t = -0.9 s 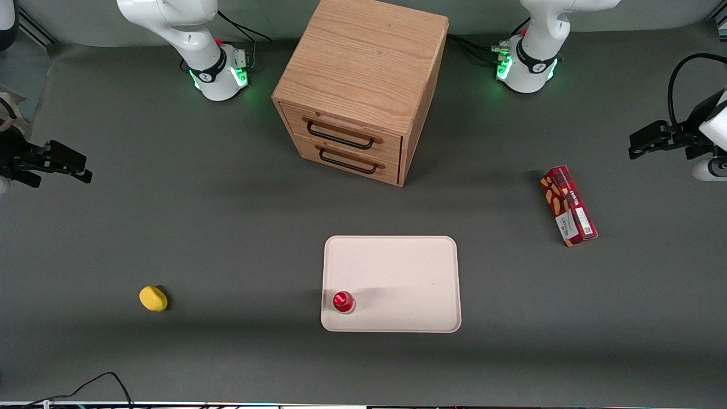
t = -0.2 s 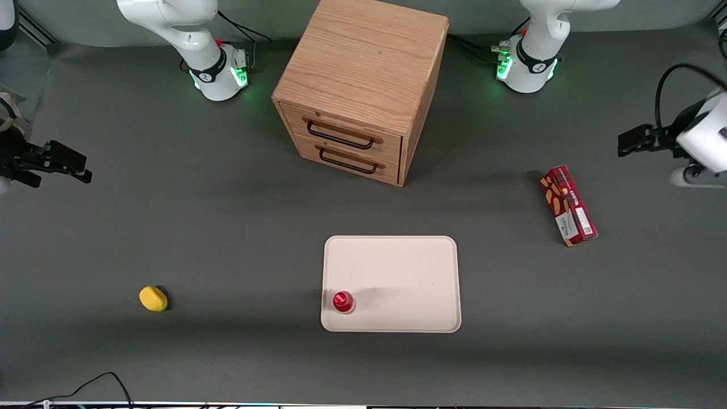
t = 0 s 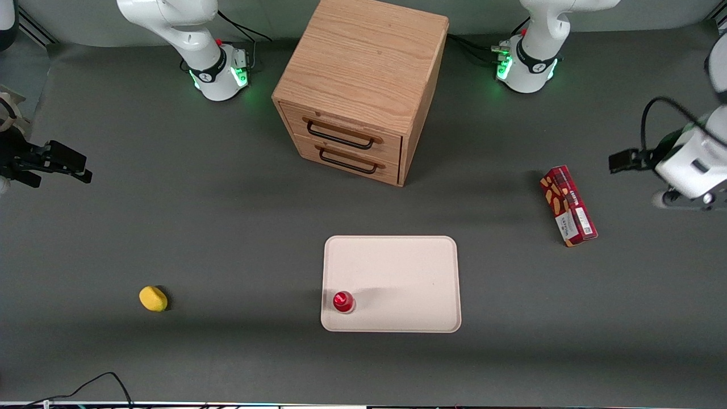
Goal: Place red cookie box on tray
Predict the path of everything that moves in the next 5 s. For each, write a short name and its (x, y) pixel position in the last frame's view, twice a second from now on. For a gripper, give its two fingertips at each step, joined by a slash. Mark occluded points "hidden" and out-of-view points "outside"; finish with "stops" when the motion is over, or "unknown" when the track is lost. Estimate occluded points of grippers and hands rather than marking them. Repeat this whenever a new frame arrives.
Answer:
red cookie box: (568, 206) (568, 206) (568, 206) (568, 206) (569, 201) (585, 169) (598, 136) (479, 186) (437, 243) (435, 270) (436, 276)
gripper: (613, 169)/(661, 169) (587, 196)/(623, 191) (566, 208)/(598, 200) (556, 210)/(583, 204) (563, 208)/(571, 206) (583, 172)/(592, 170) (600, 137)/(611, 136) (479, 191)/(489, 188) (435, 247)/(443, 244) (432, 276)/(439, 274) (433, 280)/(440, 278)

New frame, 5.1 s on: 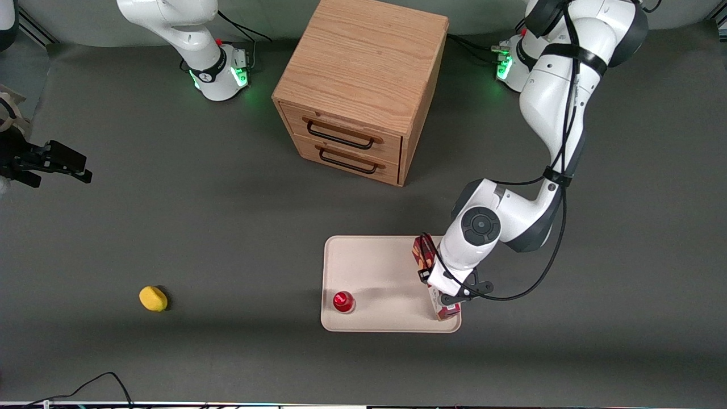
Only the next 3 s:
gripper: (433, 281)/(440, 278) (432, 285)/(448, 280) (429, 282)/(459, 273) (436, 253)/(470, 240) (507, 210)/(551, 204) (601, 154)/(651, 155) (658, 123)/(711, 128)

